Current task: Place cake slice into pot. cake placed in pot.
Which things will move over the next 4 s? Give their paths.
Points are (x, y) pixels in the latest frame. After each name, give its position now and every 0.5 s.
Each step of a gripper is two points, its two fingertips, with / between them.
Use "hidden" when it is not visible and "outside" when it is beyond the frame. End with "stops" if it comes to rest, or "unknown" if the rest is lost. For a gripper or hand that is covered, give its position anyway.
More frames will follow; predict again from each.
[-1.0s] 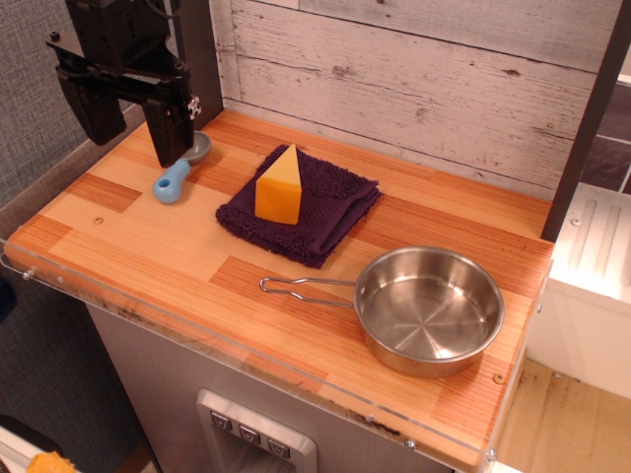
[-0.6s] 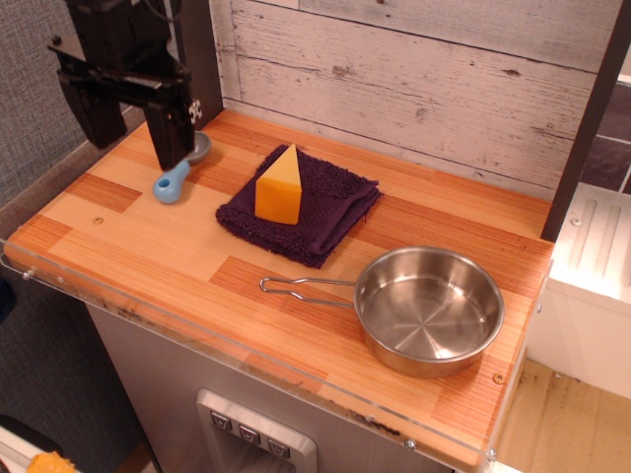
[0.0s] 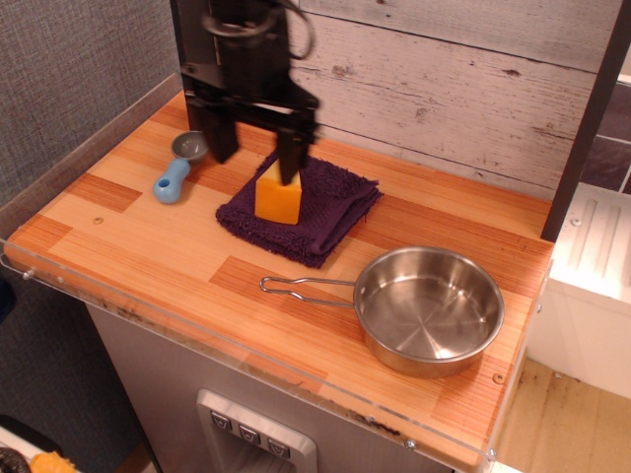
yellow cake slice: (279, 189) (279, 190) (278, 193) (284, 192) (317, 177) (386, 246) (413, 296) (425, 327) (430, 327)
black robot gripper: (226, 158)/(288, 180) (255, 163)/(312, 185) (259, 177)/(306, 195) (268, 184)/(308, 199) (298, 166)/(342, 183) (370, 241)/(412, 261) (392, 249)/(440, 285) (328, 198)/(386, 237) (214, 134)/(278, 155)

